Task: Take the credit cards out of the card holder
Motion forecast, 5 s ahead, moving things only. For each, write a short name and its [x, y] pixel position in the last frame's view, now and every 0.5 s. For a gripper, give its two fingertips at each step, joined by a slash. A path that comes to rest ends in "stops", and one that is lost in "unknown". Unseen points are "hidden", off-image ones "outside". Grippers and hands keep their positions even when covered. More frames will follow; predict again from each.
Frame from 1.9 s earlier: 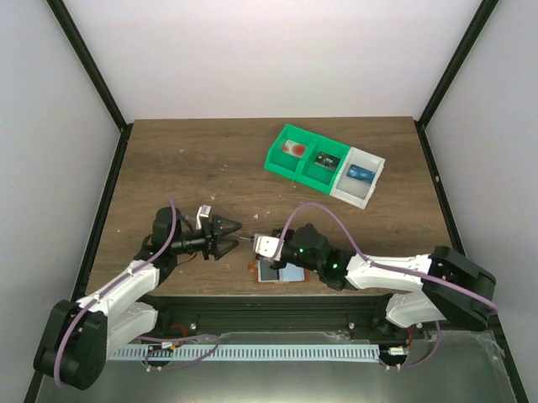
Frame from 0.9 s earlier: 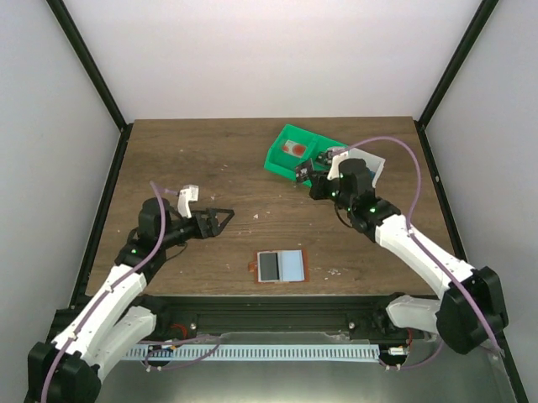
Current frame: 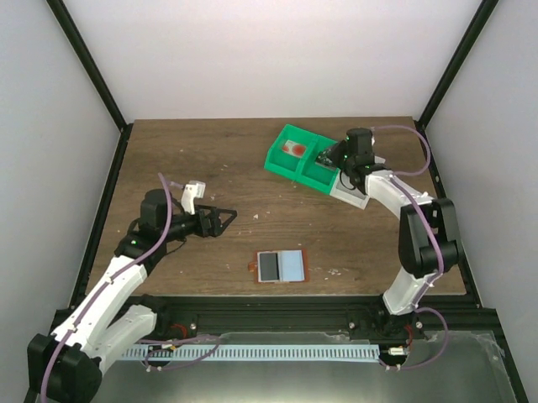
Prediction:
robot's left gripper: [217, 209]/[235, 213] [217, 209]/[235, 215] [218, 211]/[236, 216] [218, 211]/[236, 216] [219, 212]/[237, 216] [215, 214]/[235, 216] [222, 224]/[235, 222] [240, 243]/[248, 240] [259, 255]/[263, 253] [263, 262]/[264, 262] [263, 264]/[263, 264]
robot's right gripper: [336, 150]/[336, 150] [334, 155]/[334, 155] [332, 155]/[332, 155] [331, 152]/[332, 153] [328, 148]/[333, 155] [330, 147]/[337, 154] [326, 164]/[334, 169] [299, 215]/[307, 217] [277, 252]/[283, 252] [275, 259]/[281, 260] [275, 263]/[280, 264]

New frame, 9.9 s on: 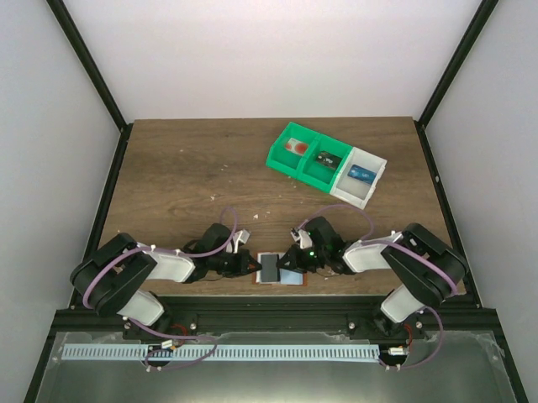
black VIP card: [270, 268] [270, 268] [277, 262] [285, 257] [285, 249] [270, 249] [257, 249] stops
robot's left gripper: [261, 267]/[261, 267] [261, 267]/[261, 267] [261, 267]/[261, 267] [260, 266]/[260, 266] [261, 240]/[270, 235] [252, 230]/[259, 222] [246, 238]/[252, 228] [242, 240]/[249, 229] [242, 238]/[247, 226] [246, 244]/[249, 233] [249, 246]/[252, 236]
robot's right gripper: [277, 265]/[278, 265] [279, 265]/[279, 265] [287, 263]/[287, 263] [294, 258]/[294, 258] [292, 246]/[292, 246] [274, 249]/[274, 249] [263, 251]/[263, 251] [263, 249]/[263, 249] stops

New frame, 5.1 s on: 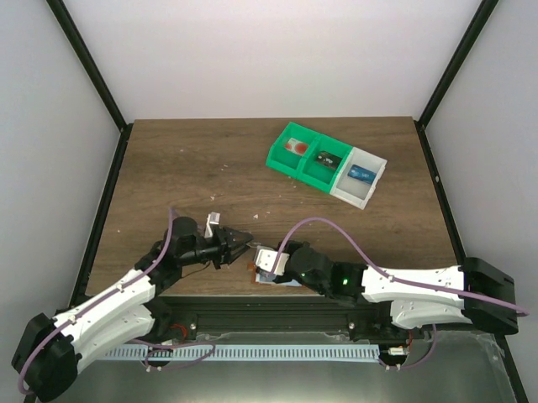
black VIP card: [256, 246] [258, 239] [256, 233] [253, 233] [253, 234] [257, 228] [278, 206] [306, 164] [324, 154] stops
robot's left gripper: [251, 244]/[252, 238] [250, 239]/[250, 239] [246, 236]/[246, 236] [244, 237]/[244, 237] [246, 236]/[246, 236] [243, 239]/[246, 234] [236, 241]/[248, 233] [226, 233]/[246, 231] [221, 229]/[241, 228] stops
robot's right gripper: [261, 247]/[261, 247] [259, 252]/[264, 240] [275, 218]/[286, 210] [266, 228]/[273, 226] [265, 237]/[266, 236] [269, 233]/[269, 233] [284, 214]/[284, 214] [312, 172]/[312, 172] [326, 159]/[326, 159] [328, 155]/[328, 155] [326, 159]/[326, 159]

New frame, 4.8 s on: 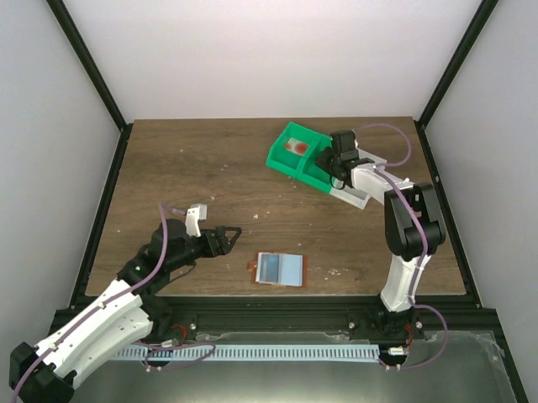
robot's left gripper: [220, 232]/[240, 230] [219, 230]/[238, 229] [220, 232]/[240, 231] [220, 232]/[240, 231] [222, 234]/[242, 233] [228, 240]/[248, 239] [238, 246]/[251, 245] [249, 260]/[257, 256] [249, 264]/[255, 259] [249, 264]/[255, 259] [257, 265]/[264, 259]
robot's right gripper: [326, 160]/[326, 160] [326, 160]/[326, 160] [329, 156]/[329, 156] [328, 152]/[330, 154] [330, 149]/[335, 154] [332, 143]/[342, 150] [321, 185]/[329, 190] [289, 240]/[297, 243] [274, 259]/[281, 261] [274, 266]/[279, 267] [278, 266]/[278, 266]

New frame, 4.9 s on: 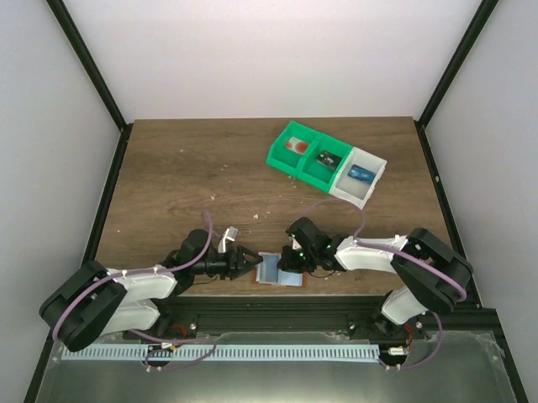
blue card: [269, 268] [268, 268] [268, 268] [268, 267] [270, 266] [273, 265] [282, 267] [285, 268] stops
robot's left gripper: [256, 265]/[263, 259] [258, 268]/[266, 262] [258, 270]/[266, 263] [261, 268]/[268, 262] [263, 263]/[270, 258] [269, 264]/[276, 258] [280, 268]/[287, 262] [278, 264]/[284, 260] [274, 267]/[280, 264] [274, 268]/[280, 265] [278, 269]/[282, 266]
robot's right gripper: [278, 266]/[278, 266] [278, 266]/[278, 266] [278, 266]/[278, 266] [278, 266]/[278, 266] [278, 265]/[279, 265] [286, 255]/[287, 256] [301, 247]/[304, 247] [302, 250]/[305, 251] [296, 259]/[299, 260] [292, 265]/[296, 265] [292, 266]/[295, 267]

